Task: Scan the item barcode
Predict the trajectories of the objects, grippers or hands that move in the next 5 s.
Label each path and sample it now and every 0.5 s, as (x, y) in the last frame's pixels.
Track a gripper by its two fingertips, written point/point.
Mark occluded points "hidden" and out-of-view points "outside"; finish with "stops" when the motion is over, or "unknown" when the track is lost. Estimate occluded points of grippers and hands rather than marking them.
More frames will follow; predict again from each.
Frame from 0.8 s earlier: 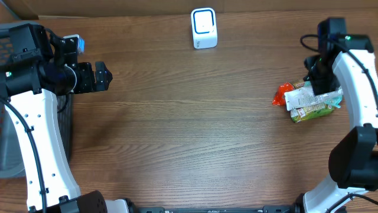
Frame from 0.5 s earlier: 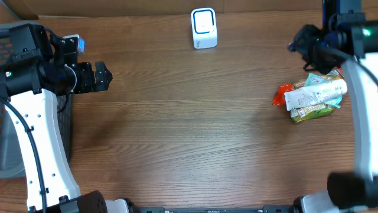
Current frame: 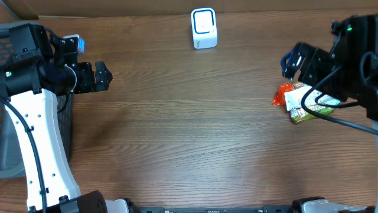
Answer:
robot's left gripper: (77, 81)/(109, 76) (77, 81)/(109, 76) (77, 81)/(109, 76) (77, 82)/(109, 77) (77, 82)/(109, 77) (77, 82)/(109, 77) (77, 82)/(109, 77) (87, 96)/(120, 93) (85, 103)/(122, 105) (104, 112)/(138, 116) (110, 124)/(142, 127)
robot's right gripper: (283, 60)/(317, 75) (282, 44)/(319, 53) (286, 81)/(325, 74) (275, 118)/(308, 111) (272, 124)/(304, 117) stops

